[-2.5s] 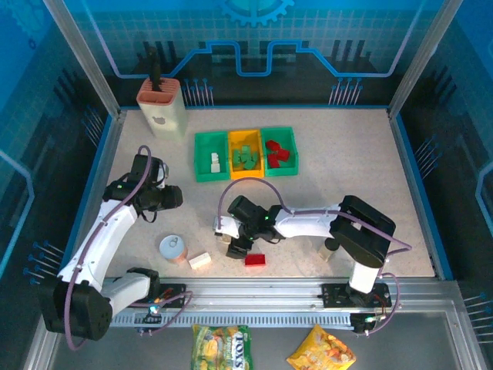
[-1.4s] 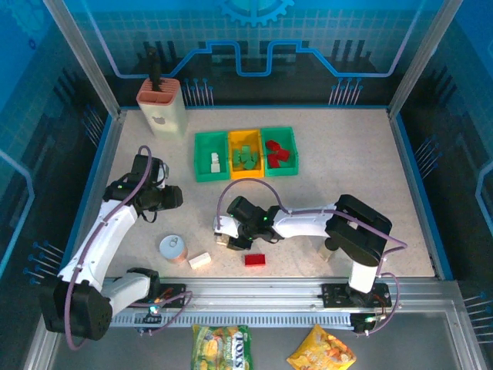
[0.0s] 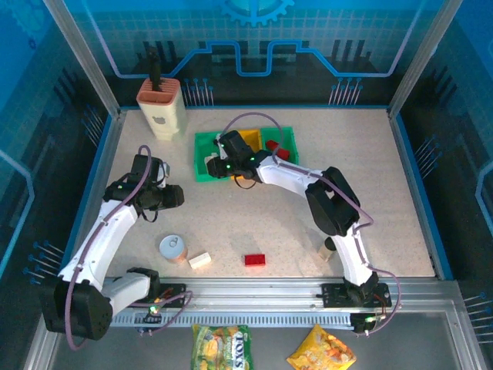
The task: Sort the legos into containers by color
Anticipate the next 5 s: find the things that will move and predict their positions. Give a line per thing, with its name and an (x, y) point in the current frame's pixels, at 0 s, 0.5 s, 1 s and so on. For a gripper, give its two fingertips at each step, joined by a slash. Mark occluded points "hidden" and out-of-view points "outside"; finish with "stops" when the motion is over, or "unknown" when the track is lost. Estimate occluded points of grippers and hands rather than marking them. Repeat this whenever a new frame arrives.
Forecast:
robot's left gripper: (167, 200)/(179, 198) (167, 199)/(180, 197) (168, 200)/(181, 198) (180, 209)/(192, 206) (188, 227)/(204, 224) (188, 246)/(212, 240) (186, 261)/(211, 251) (186, 265)/(209, 254) (194, 263)/(212, 254) (194, 259)/(211, 251) (196, 230)/(212, 222)
robot's right gripper: (210, 169)/(216, 168) (205, 164)/(211, 164) (203, 167)/(214, 167) (208, 153)/(221, 152) (238, 157)/(251, 157) (266, 155)/(278, 156) (272, 158)/(283, 159) (273, 159)/(285, 160) (272, 159)/(284, 160) (273, 159)/(284, 160) (279, 158)/(291, 159)

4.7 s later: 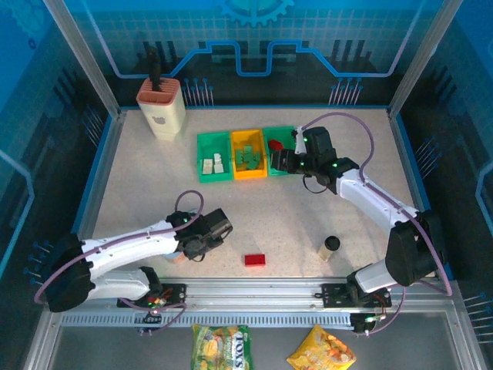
long white lego brick: hidden (206, 202) (212, 169) (213, 150) stops
robot's left gripper: (197, 248)/(213, 239) (195, 212)/(212, 205) (199, 170)/(215, 167) (204, 150)/(220, 148) (206, 146)/(222, 144) (206, 147)/(223, 145) (206, 146)/(224, 144) (201, 140)/(220, 137) (191, 155)/(211, 152) (180, 176)/(200, 173) (171, 188)/(192, 184)
robot's right gripper: (274, 159)/(285, 160) (283, 157)/(295, 158) (296, 161)/(309, 162) (308, 163)/(323, 165) (312, 165)/(327, 167) (312, 167)/(327, 169) (310, 168)/(325, 170) (290, 175)/(304, 169) (275, 200)/(283, 184) (263, 241)/(262, 223) (261, 261)/(258, 243)

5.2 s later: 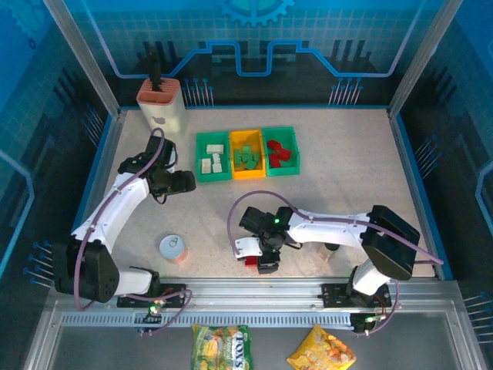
red lego brick: (255, 260) (255, 260) (255, 250) (263, 213) (283, 189) hidden hidden hidden (283, 141) stops
robot's left gripper: (169, 189)/(190, 186) (169, 189)/(190, 186) (169, 189)/(190, 186) (169, 189)/(190, 186) (169, 190)/(190, 186) (171, 191)/(192, 187) (171, 191)/(191, 187) (170, 192)/(191, 188) (166, 193)/(191, 186) (151, 184)/(179, 177) (149, 177)/(177, 175)
robot's right gripper: (262, 268)/(259, 250) (261, 265)/(260, 254) (260, 258)/(260, 250) (263, 220)/(268, 214) (285, 192)/(291, 190) (283, 164)/(291, 163) (284, 146)/(293, 146) (282, 142)/(294, 141) (288, 145)/(304, 144) (318, 164)/(345, 165) (328, 174)/(354, 175)

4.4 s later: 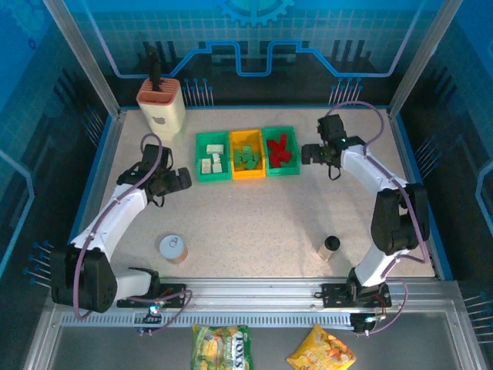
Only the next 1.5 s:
robot's left gripper: (156, 186)/(183, 179) (148, 178)/(176, 175) (160, 171)/(186, 171) (161, 170)/(187, 170)
robot's right gripper: (308, 157)/(335, 157) (328, 179)/(354, 180) (321, 178)/(347, 176) (321, 174)/(347, 172)

